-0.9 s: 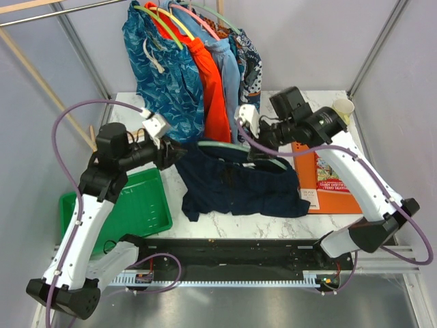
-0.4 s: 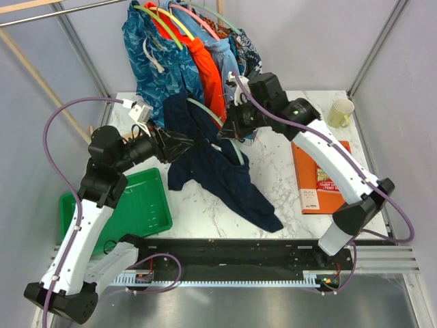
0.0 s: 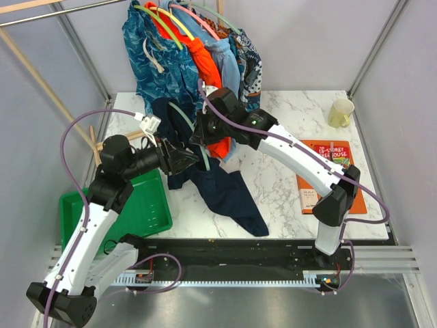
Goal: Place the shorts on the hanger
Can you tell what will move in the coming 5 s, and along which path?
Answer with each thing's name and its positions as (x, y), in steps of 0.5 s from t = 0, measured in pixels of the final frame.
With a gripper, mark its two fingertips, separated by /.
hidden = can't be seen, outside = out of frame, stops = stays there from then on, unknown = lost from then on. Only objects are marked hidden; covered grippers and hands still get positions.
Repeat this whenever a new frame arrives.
navy blue shorts: (208, 172) (201, 172) (201, 172) (201, 174) (178, 146) (157, 115) (157, 93) (156, 92) (158, 93) stops
mint green hanger: (192, 133) (181, 126) (180, 130) (179, 132) (158, 100) (144, 59) (141, 33) stops
robot's left gripper: (193, 154)/(198, 157) (192, 159)/(198, 161) (194, 159)/(195, 159) (193, 160)/(193, 160) (186, 130)/(186, 130) (168, 78)/(168, 78) (164, 54)/(164, 54) (161, 48)/(161, 48) (161, 49)/(162, 48) (142, 57)/(147, 48) (123, 77)/(140, 73)
robot's right gripper: (194, 140)/(194, 140) (182, 137)/(183, 137) (181, 139)/(182, 139) (167, 134)/(185, 129) (202, 89)/(230, 81) (243, 74)/(272, 69) (245, 80)/(274, 75) (244, 82)/(274, 76) (245, 84)/(274, 77) (254, 86)/(284, 79) (285, 106)/(317, 98)

